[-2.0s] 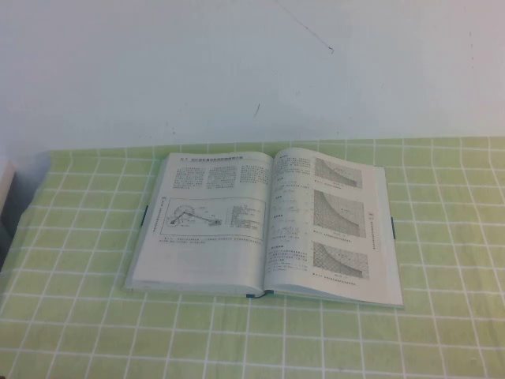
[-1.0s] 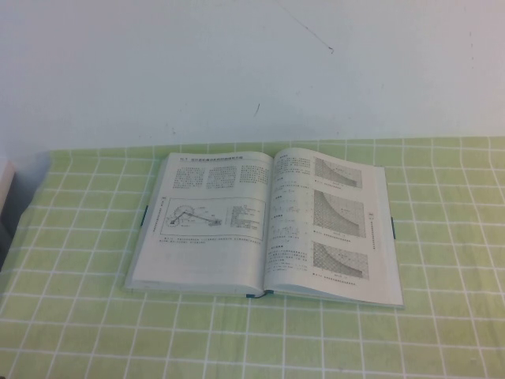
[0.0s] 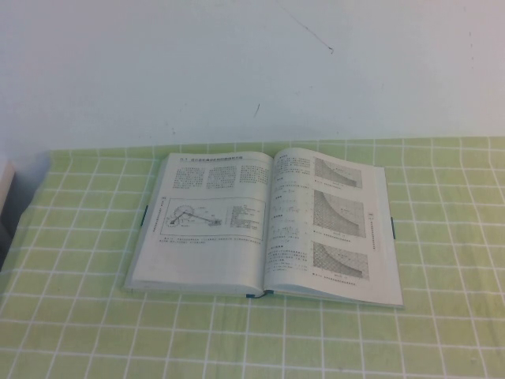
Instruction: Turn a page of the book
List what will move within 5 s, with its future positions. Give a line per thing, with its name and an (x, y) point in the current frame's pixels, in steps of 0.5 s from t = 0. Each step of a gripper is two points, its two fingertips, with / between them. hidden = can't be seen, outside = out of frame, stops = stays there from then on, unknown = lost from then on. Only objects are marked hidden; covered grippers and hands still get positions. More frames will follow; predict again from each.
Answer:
robot's left gripper: outside outside outside (34, 163)/(34, 163) (153, 167)/(153, 167) (177, 215)/(177, 215) (179, 232)/(179, 232) (179, 232)/(179, 232) (180, 232)/(180, 232) (189, 233)/(189, 233) (208, 236)/(208, 236)
robot's right gripper: outside outside outside outside (488, 194)/(503, 187) (382, 211)/(396, 206) (370, 247)/(389, 245) (351, 245)/(368, 248) (327, 229)/(340, 237) (312, 213)/(319, 217) (340, 192)/(348, 199)

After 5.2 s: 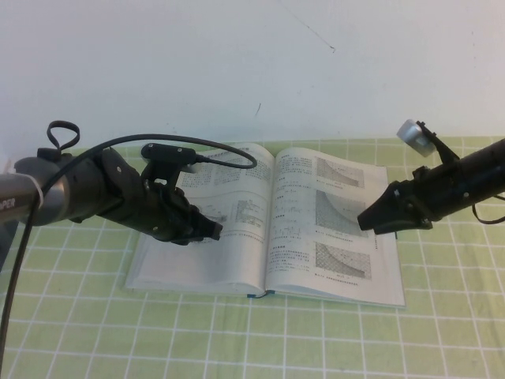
open hardcover book: (267, 227) (267, 227) (267, 227) (265, 226) (262, 226) (247, 225) (239, 223) (234, 220) stops
robot's left gripper: (207, 235)/(207, 235) (207, 233)/(207, 233) (210, 231)/(210, 231) (211, 230)/(211, 230) (211, 229)/(211, 229) (211, 229)/(212, 229) (212, 229)/(212, 229) (216, 229)/(216, 229) (217, 229)/(217, 229) (213, 220)/(213, 220) (229, 280)/(230, 280)
robot's right gripper: (358, 223)/(370, 228) (374, 242)/(388, 244) (366, 238)/(381, 240) (368, 239)/(384, 241) (359, 238)/(374, 245) (346, 233)/(358, 241) (328, 231)/(342, 239) (293, 219)/(306, 226) (262, 204)/(276, 212) stops

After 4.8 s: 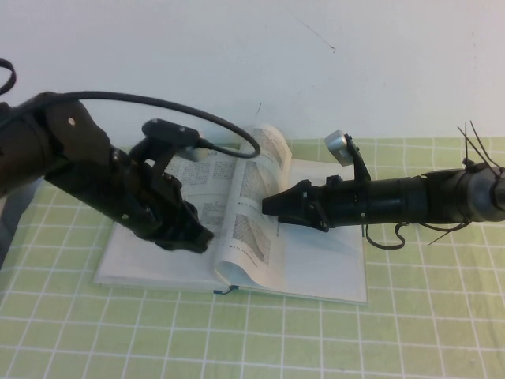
robot's left gripper: (208, 245)/(208, 246) (241, 282)/(241, 282) (241, 288)/(241, 288) (244, 279)/(244, 279) (246, 250)/(246, 250) (194, 222)/(195, 222) (165, 245)/(165, 245) (162, 215)/(162, 215) (86, 68)/(86, 68) outside (7, 247)/(7, 247)
robot's right gripper: (262, 207)/(276, 215) (263, 207)/(277, 215) (263, 207)/(277, 215) (267, 203)/(279, 212) (311, 189)/(315, 195) (307, 256)/(308, 256) (310, 262)/(310, 262) (333, 229)/(333, 228) (436, 68)/(437, 67) outside outside

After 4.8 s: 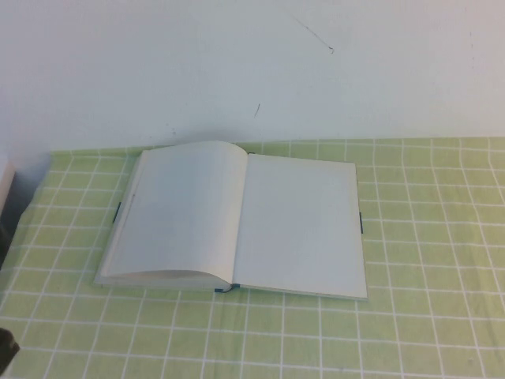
robot's left gripper: outside (21, 265)/(21, 265) (22, 267)/(22, 267) (24, 274)/(24, 274) outside outside outside outside stops

